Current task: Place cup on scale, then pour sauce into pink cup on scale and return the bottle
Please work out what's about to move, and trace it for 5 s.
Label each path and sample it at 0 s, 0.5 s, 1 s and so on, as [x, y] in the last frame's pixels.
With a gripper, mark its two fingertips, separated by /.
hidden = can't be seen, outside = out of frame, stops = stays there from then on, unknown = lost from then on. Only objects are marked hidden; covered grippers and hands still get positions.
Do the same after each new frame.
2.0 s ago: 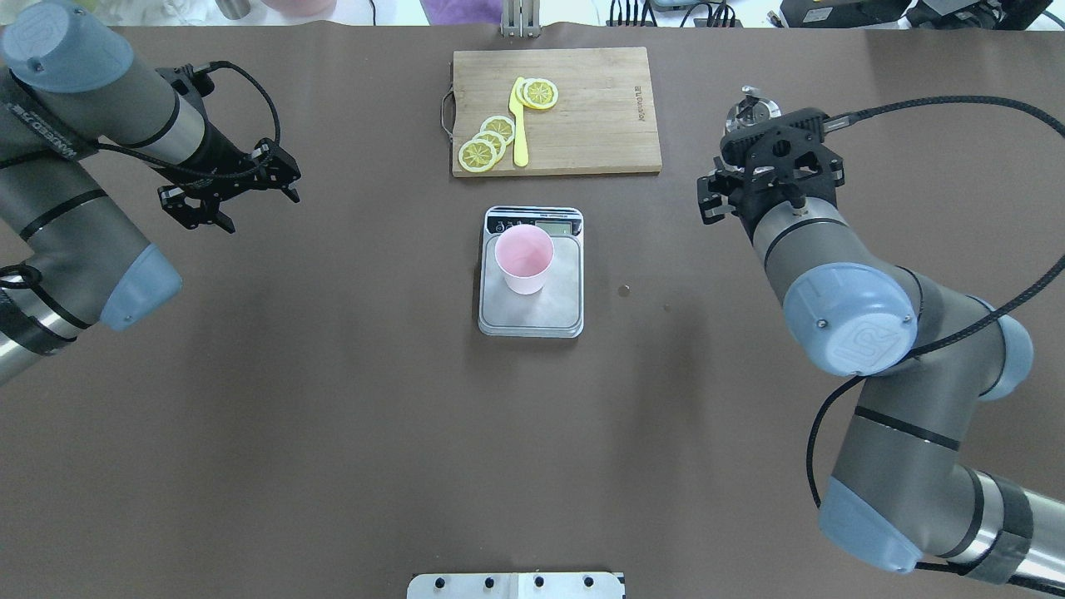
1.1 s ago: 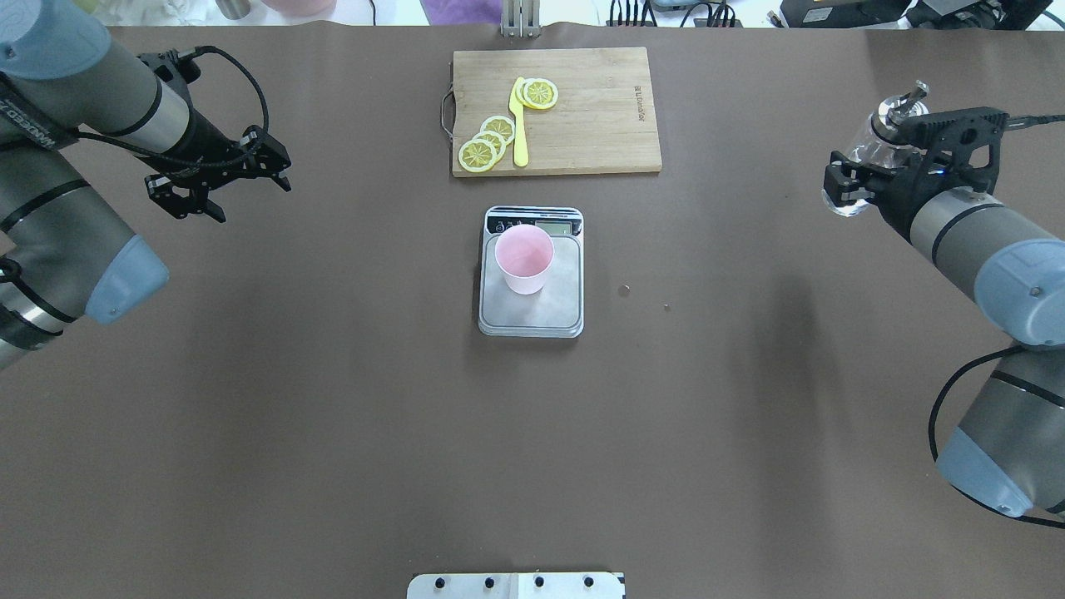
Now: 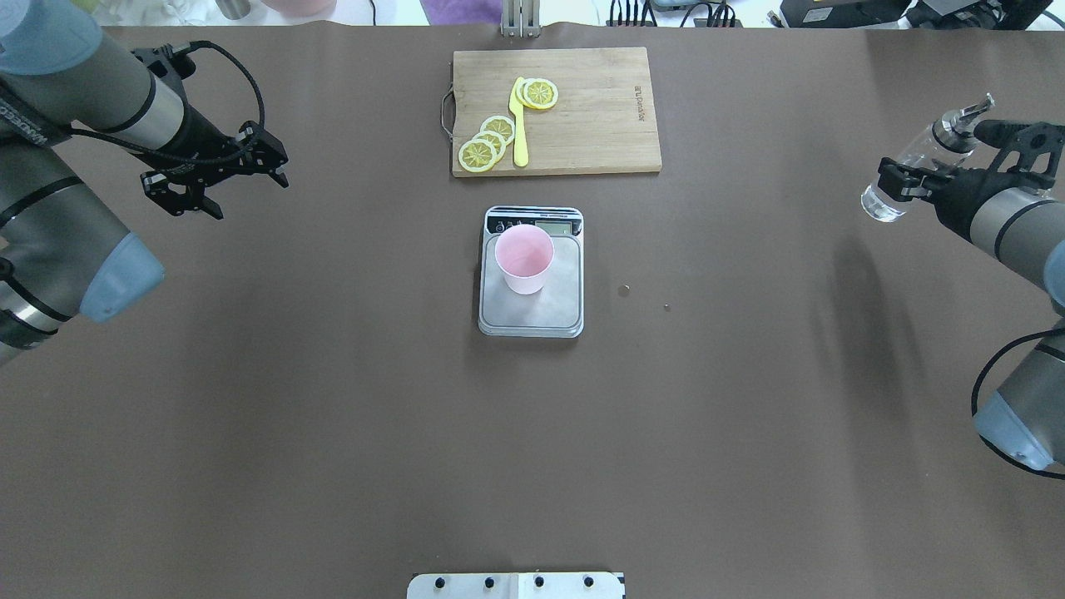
clear glass sauce bottle with metal spout: [922, 163] [937, 175] [933, 185] [918, 193] [906, 199] [902, 202] [900, 206] [898, 210] [896, 212] stops
robot's right gripper: [884, 165]/[927, 165] [897, 178]/[940, 179] [902, 182]/[945, 183] [878, 197]/[922, 197] [871, 199]/[913, 198] [867, 203]/[909, 202] [866, 207]/[908, 206] [865, 211]/[908, 209] stops

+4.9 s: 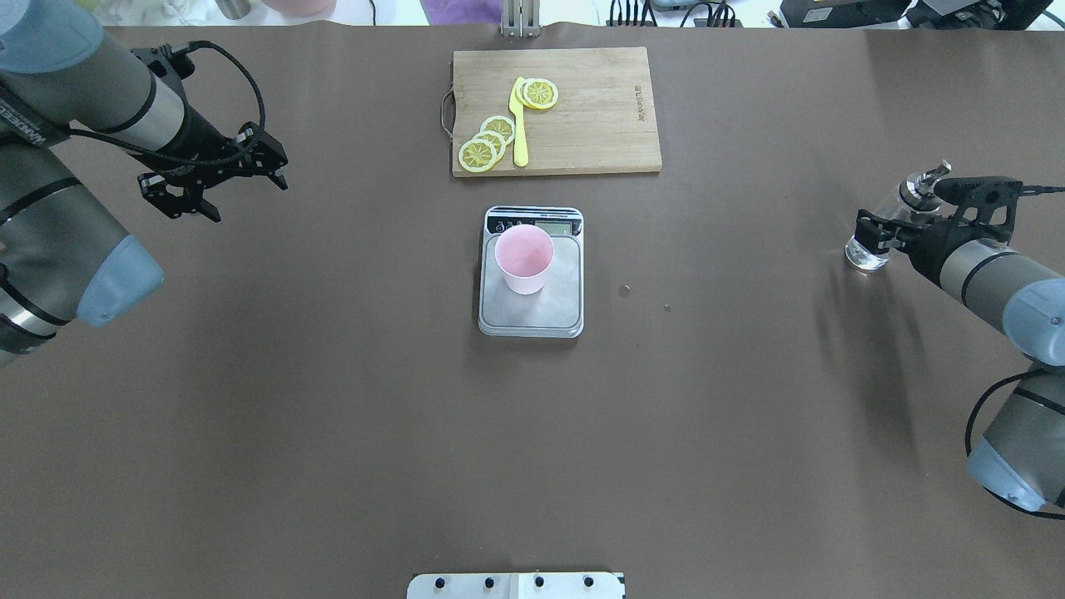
robot's left gripper: [219, 215]/[281, 186] [219, 215]/[281, 186] [218, 214]/[279, 184] [217, 214]/[279, 184] [216, 215]/[278, 186] [215, 215]/[277, 186] [211, 208]/[273, 180] [116, 143]/[185, 125] outside outside outside
robot's right gripper: [861, 215]/[908, 213] [863, 218]/[923, 214] [902, 241]/[964, 237] [921, 287]/[983, 281] [983, 284]/[1037, 284] [1037, 185]/outside outside outside outside outside outside

